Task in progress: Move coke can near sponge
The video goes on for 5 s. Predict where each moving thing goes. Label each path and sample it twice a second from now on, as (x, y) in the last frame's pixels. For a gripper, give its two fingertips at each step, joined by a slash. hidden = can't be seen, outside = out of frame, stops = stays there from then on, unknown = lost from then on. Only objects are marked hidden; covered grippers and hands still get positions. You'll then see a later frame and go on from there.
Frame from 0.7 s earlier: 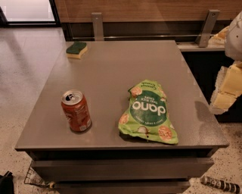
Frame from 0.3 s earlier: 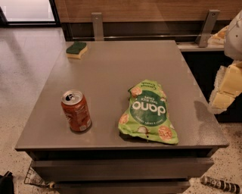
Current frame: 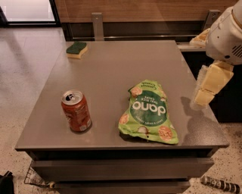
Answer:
red coke can: (76, 111) (76, 111) (76, 111) (76, 111) (76, 111) (76, 111) (76, 112) (75, 113) (74, 114) (64, 114) (63, 116)
robot gripper: (195, 107)/(190, 43) (160, 113)/(157, 58) (135, 115)/(134, 64) (121, 115)/(123, 66) (113, 117)/(115, 67) (97, 119)/(99, 66) (87, 120)/(89, 74) (79, 122)/(82, 86) (72, 124)/(75, 99) (63, 125)/(66, 98) (62, 126)/(65, 99)

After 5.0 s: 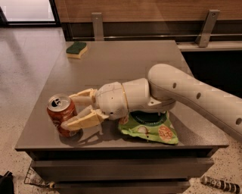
red coke can: (63, 116) (72, 91) (81, 66) (91, 44) (99, 30) (104, 29) (105, 34) (102, 40) (96, 44) (93, 48) (94, 48)
robot gripper: (62, 126)/(65, 99) (70, 98)/(73, 77) (79, 71)/(81, 55) (88, 46)/(91, 35) (96, 32)/(99, 22) (99, 31)/(103, 21) (99, 35)/(104, 26) (96, 42)/(101, 33) (91, 46)/(95, 37) (87, 49)/(92, 40) (88, 50)/(92, 42)

